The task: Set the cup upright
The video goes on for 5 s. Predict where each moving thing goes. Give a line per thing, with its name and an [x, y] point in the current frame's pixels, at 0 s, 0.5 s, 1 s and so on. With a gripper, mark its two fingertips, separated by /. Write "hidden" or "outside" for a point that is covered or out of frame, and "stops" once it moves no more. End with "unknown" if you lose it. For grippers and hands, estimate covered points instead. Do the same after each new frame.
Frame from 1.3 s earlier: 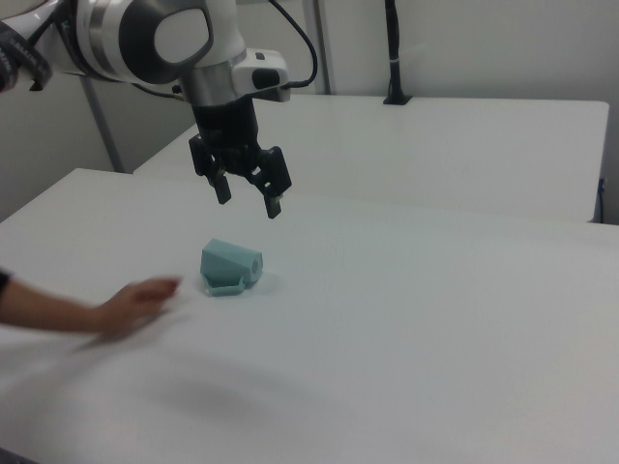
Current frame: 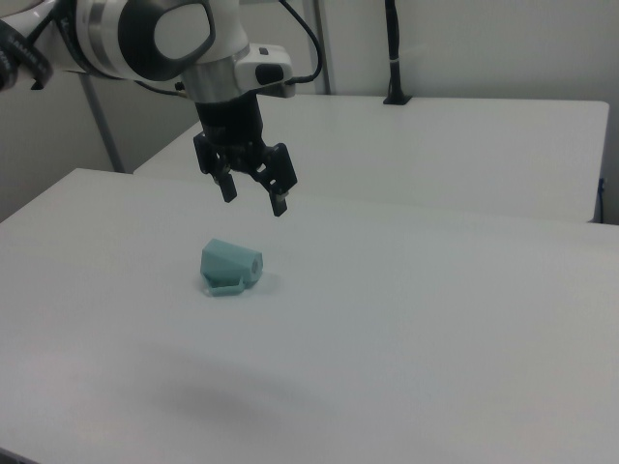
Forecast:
teal cup with handle: [231, 266] [231, 266] [231, 266] [231, 266] [231, 266] [231, 266] [232, 267] [231, 264] [226, 253] [229, 258] [239, 278]
gripper: [280, 211]/[234, 198] [236, 185]/[195, 176] [202, 178]/[177, 181] [179, 194]/[164, 209] [186, 211]/[176, 234] [203, 225]/[195, 251] [229, 237]/[223, 259] [235, 246]/[234, 251] [233, 242]/[232, 246] [227, 221]/[226, 222] [233, 229]/[232, 229]

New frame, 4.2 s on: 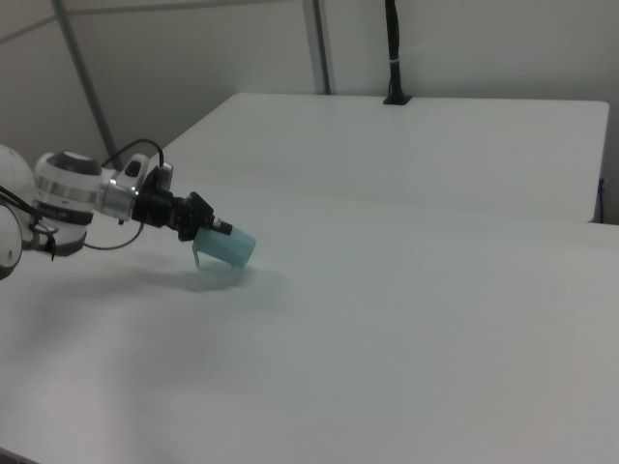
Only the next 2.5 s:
teal cup with handle: [223, 247] [234, 268] [244, 288] [255, 308] [257, 314] [259, 320]
gripper: [229, 230]/[228, 232] [231, 221]/[230, 222] [238, 246]/[237, 245] [276, 310]/[274, 309] [279, 323]/[277, 322] [283, 325]/[277, 322]

